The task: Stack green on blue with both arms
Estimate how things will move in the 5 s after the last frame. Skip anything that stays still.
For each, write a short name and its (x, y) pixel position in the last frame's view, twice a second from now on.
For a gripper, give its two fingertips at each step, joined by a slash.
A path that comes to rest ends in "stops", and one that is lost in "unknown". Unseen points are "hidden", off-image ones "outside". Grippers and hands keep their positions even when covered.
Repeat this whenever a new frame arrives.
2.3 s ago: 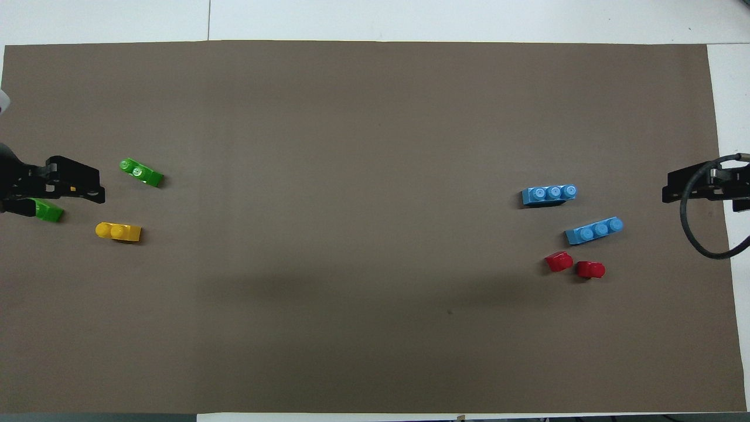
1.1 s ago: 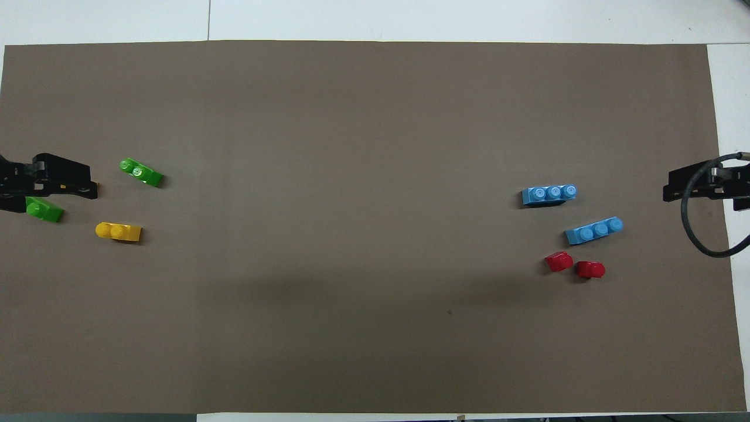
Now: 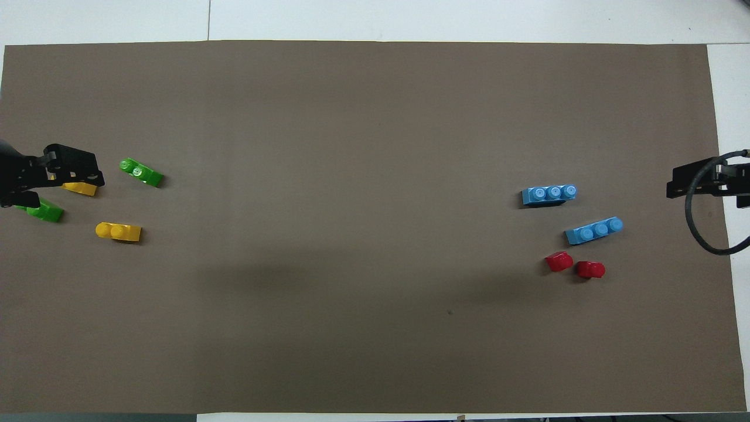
robot's left gripper: (99, 171)/(42, 196) (107, 159)/(62, 191) (108, 145)/(75, 183) (114, 142)/(89, 181) (127, 142)/(107, 180) (134, 146)/(116, 184) (139, 154)/(122, 192) (138, 153)/(122, 191) (139, 157)/(126, 189) (136, 162)/(131, 176) (136, 153)/(131, 168)
robot's right gripper: (738, 199)/(672, 190) (739, 190)/(673, 179) (703, 183)/(654, 147) (639, 176)/(615, 129) (613, 174)/(599, 129) (597, 189)/(585, 145) (583, 202)/(570, 161) (579, 207)/(567, 166) (572, 210)/(563, 170) (569, 213)/(561, 174) (556, 198)/(555, 183)

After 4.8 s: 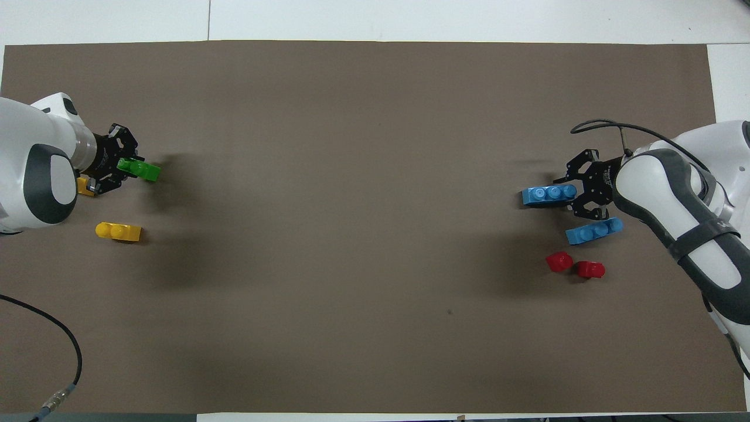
green toy brick: (138, 170) (140, 164) (157, 163) (183, 167) (231, 180) (289, 198) (307, 211) (314, 213) hidden hidden hidden
blue toy brick: (548, 196) (551, 184) (514, 172) (455, 163) (390, 192) (346, 217) (351, 221) (354, 223) (353, 224) (353, 224) hidden
robot's left gripper: (136, 158)/(131, 171) (138, 151)/(133, 166) (151, 155)/(149, 172) (196, 163)/(195, 181) (237, 174)/(237, 192) (282, 188)/(284, 206) (303, 202)/(304, 218) (325, 208)/(326, 224) (331, 207)/(332, 223) (333, 210)/(334, 226) (338, 214)/(339, 230)
robot's right gripper: (558, 204)/(555, 182) (562, 181)/(560, 166) (520, 169)/(518, 153) (428, 185)/(426, 168) (373, 211)/(372, 195) (354, 226)/(355, 211) (362, 230)/(363, 215) stops

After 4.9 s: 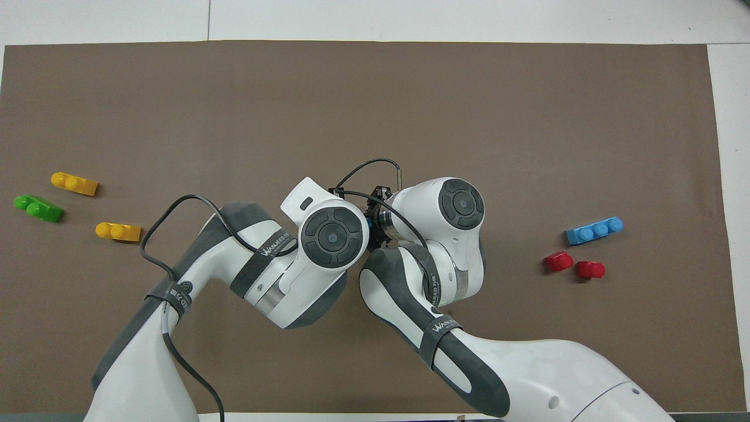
robot's left gripper: (338, 214)/(339, 230) (338, 214)/(339, 231) (333, 204)/(335, 247) (288, 182)/(283, 226) (228, 162)/(214, 204) (168, 154)/(131, 185) (139, 164)/(85, 177) (119, 175)/(60, 185) (106, 192)/(47, 200) (92, 200)/(29, 207) (88, 205)/(24, 208)
robot's right gripper: (363, 233)/(364, 218) (363, 233)/(364, 218) (365, 233)/(366, 216) (377, 235)/(379, 206) (437, 209)/(436, 176) (531, 199)/(511, 160) (635, 190)/(589, 162) (702, 203)/(639, 190) (706, 204)/(644, 192) (709, 204)/(648, 192) (717, 202)/(654, 192)

